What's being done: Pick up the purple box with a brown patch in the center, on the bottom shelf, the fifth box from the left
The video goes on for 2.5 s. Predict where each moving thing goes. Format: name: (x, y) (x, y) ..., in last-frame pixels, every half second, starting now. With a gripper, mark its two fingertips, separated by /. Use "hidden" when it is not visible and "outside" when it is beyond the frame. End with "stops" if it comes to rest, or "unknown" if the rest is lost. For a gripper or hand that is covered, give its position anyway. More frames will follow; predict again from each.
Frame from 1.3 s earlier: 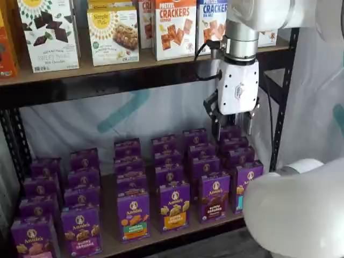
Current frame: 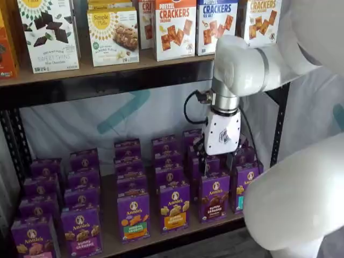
white two-finger gripper: (204, 176)/(231, 171) (203, 195)/(229, 189) (203, 205)/(228, 200) (201, 203)/(224, 198) (198, 200)/(220, 196) (196, 198)/(217, 193)

